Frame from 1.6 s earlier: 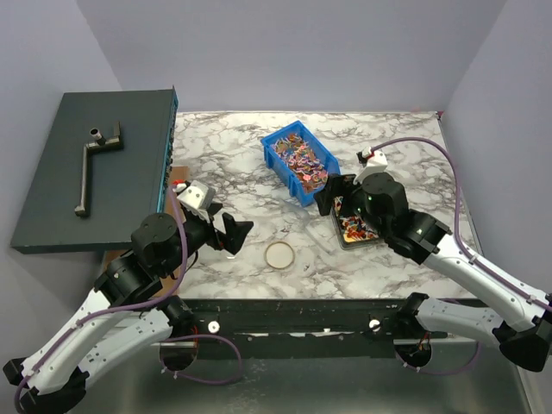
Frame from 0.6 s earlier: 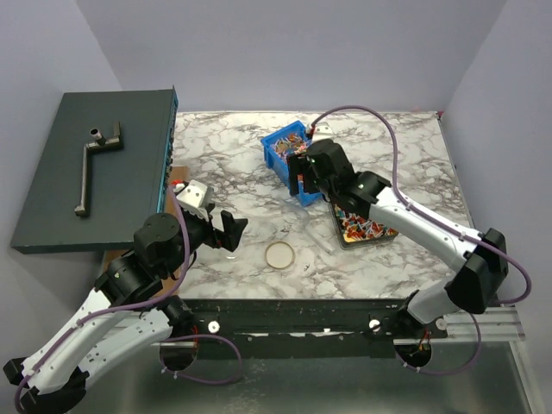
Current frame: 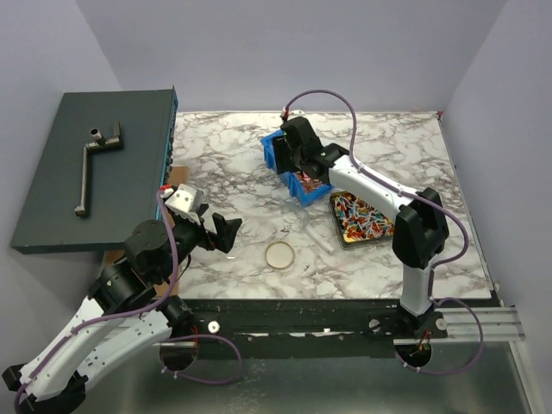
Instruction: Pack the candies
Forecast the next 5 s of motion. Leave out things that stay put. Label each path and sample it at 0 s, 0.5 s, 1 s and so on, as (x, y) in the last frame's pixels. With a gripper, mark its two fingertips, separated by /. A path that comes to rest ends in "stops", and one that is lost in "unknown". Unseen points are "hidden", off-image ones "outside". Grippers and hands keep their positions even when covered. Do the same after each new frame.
blue candy bin: (300, 162) (301, 163) (301, 164) (295, 166) (281, 172) (274, 175) (269, 173) stops
robot's right gripper: (278, 164)/(296, 160) (283, 173)/(291, 171) (282, 173)/(283, 173) (274, 177)/(275, 177) (261, 183)/(262, 182) (252, 185)/(253, 185) (246, 181)/(247, 180) (244, 179)/(257, 176) (283, 184)/(298, 180) (317, 206)/(332, 204) (334, 221)/(347, 221)

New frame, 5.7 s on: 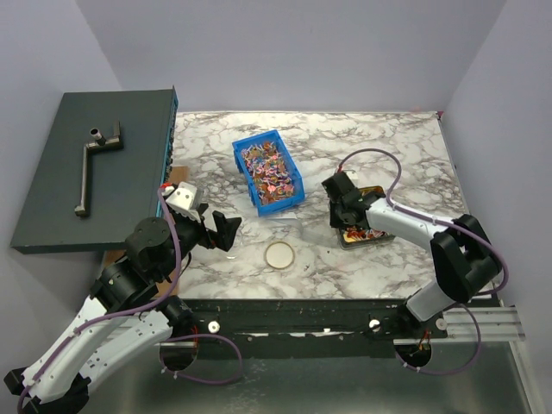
square tin of lollipops: (362, 217) (360, 209) (354, 198) (352, 193) stops
clear round jar: (230, 244) (230, 244) (230, 244) (230, 244) (230, 244) (230, 244) (230, 244) (231, 244) (234, 245) (244, 246) (260, 250)
robot's left gripper: (208, 204)/(240, 217) (208, 204)/(240, 217) (210, 204)/(241, 217) (211, 205)/(243, 217) (219, 211)/(250, 221) (221, 229)/(249, 229) (230, 238)/(250, 237) (237, 240)/(250, 240) (245, 241)/(247, 241) (256, 244)/(257, 244) (274, 252)/(274, 252)
robot's right gripper: (336, 222)/(338, 222) (331, 212)/(331, 212) (327, 194)/(327, 194) (319, 183)/(326, 184) (326, 172)/(334, 173) (324, 185)/(331, 186) (323, 200)/(329, 200) (324, 203)/(330, 204) (326, 207)/(331, 207) (328, 217)/(334, 217) (329, 219)/(336, 219)

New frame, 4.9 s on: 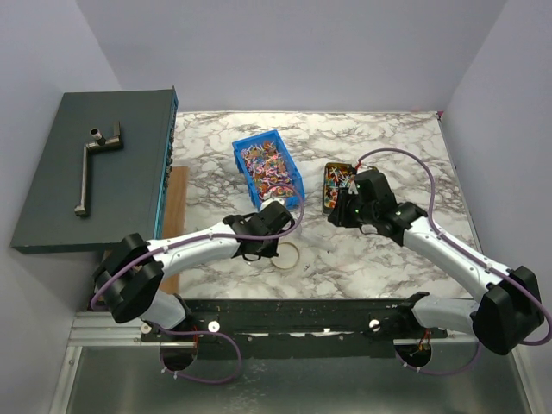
clear plastic scoop: (296, 230) (296, 230) (296, 230) (296, 230) (296, 230) (296, 230) (296, 230) (296, 230) (297, 229) (298, 225) (300, 217)
clear round jar: (256, 248) (275, 255) (279, 256) stops
round gold-rimmed lid: (285, 255) (305, 257) (310, 259) (315, 261) stops
robot's left gripper: (271, 250)/(271, 250) (290, 257)/(291, 257) (298, 257)/(299, 258) (296, 257)/(300, 259) (293, 255)/(306, 260) (287, 241)/(308, 250) (265, 232)/(292, 247) (248, 231)/(274, 250) (242, 232)/(268, 252) stops
robot's right gripper: (329, 218)/(336, 218) (332, 222)/(341, 222) (334, 223)/(345, 223) (334, 226)/(345, 226) (325, 230)/(338, 228) (311, 238)/(326, 233) (307, 237)/(321, 226) (303, 239)/(315, 228) (303, 239)/(311, 231) (305, 239)/(308, 235) (307, 231)/(310, 228)

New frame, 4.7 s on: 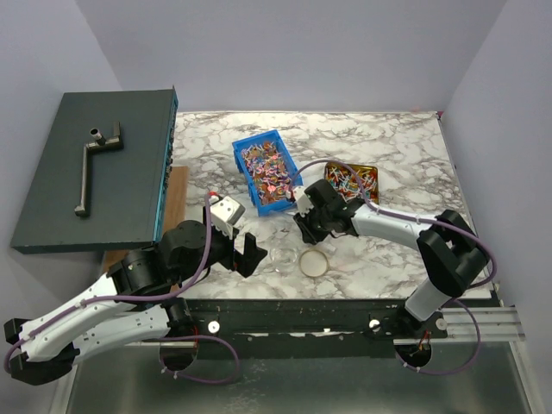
clear plastic scoop: (298, 223) (302, 213) (295, 224) (290, 241) (286, 257) (283, 265) (282, 268) (283, 268) (283, 266) (281, 262) (275, 260)
robot's left gripper: (239, 231)/(266, 251) (238, 230)/(265, 249) (239, 229)/(267, 248) (231, 226)/(259, 244) (237, 230)/(260, 252) (249, 244)/(261, 262) (256, 252)/(260, 260) (259, 256)/(259, 256) (261, 254)/(261, 254) (256, 250)/(256, 251) (249, 250)/(250, 250)
robot's right gripper: (305, 238)/(309, 235) (308, 227)/(311, 223) (304, 233)/(306, 230) (299, 255)/(301, 251) (300, 274)/(299, 270) (296, 276)/(295, 272) (296, 280)/(294, 276) (297, 280)/(296, 276) (302, 271)/(302, 254) (302, 257)/(308, 232) (296, 264)/(300, 235)

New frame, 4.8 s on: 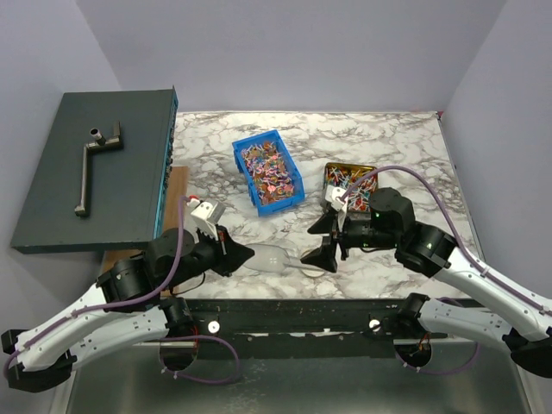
clear plastic scoop: (278, 260) (271, 261) (267, 263) (267, 266) (269, 269) (271, 270) (275, 270) (281, 253) (286, 231) (303, 212) (312, 221)
robot's left gripper: (253, 251)/(253, 251) (245, 253)/(245, 253) (239, 255)/(239, 255) (239, 259)/(239, 259) (242, 263)/(242, 263) (245, 262)/(245, 262) (248, 261)/(252, 262) (240, 250)/(262, 257) (233, 235)/(261, 241) (234, 213)/(259, 212) (241, 199)/(261, 195)
robot's right gripper: (301, 259)/(307, 233) (283, 279)/(285, 247) (280, 279)/(283, 249) (275, 279)/(279, 253) (274, 277)/(277, 257) (277, 274)/(278, 265) (282, 275)/(283, 266) (288, 265)/(292, 257) (298, 242)/(302, 236) (311, 224)/(316, 219) (315, 230)/(321, 225)

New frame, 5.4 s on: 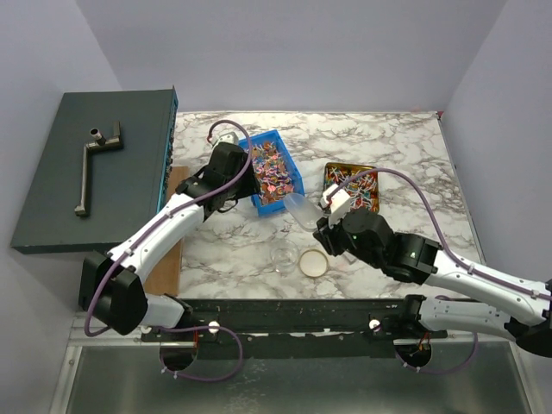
blue candy bin: (268, 173) (268, 173) (268, 173) (269, 173) (270, 177) (276, 183) (285, 189) (287, 191) stops
clear plastic scoop: (315, 223) (317, 225) (317, 227) (318, 229) (318, 231) (318, 231) (317, 230) (311, 226) (307, 219) (297, 210) (294, 205)
robot's left gripper: (242, 188)/(257, 183) (243, 184)/(253, 180) (242, 178)/(252, 175) (248, 176)/(248, 176) (248, 180)/(249, 180) (258, 188)/(259, 188) (270, 195)/(270, 195) (270, 203)/(275, 200) stops
robot's right gripper: (316, 232)/(321, 227) (319, 234)/(324, 229) (318, 236)/(323, 232) (319, 238)/(324, 233) (319, 241)/(324, 236) (322, 239)/(327, 235) (324, 240)/(329, 236) (320, 242)/(325, 238) (313, 233)/(318, 230) (306, 225)/(311, 222) (299, 219)/(304, 216)

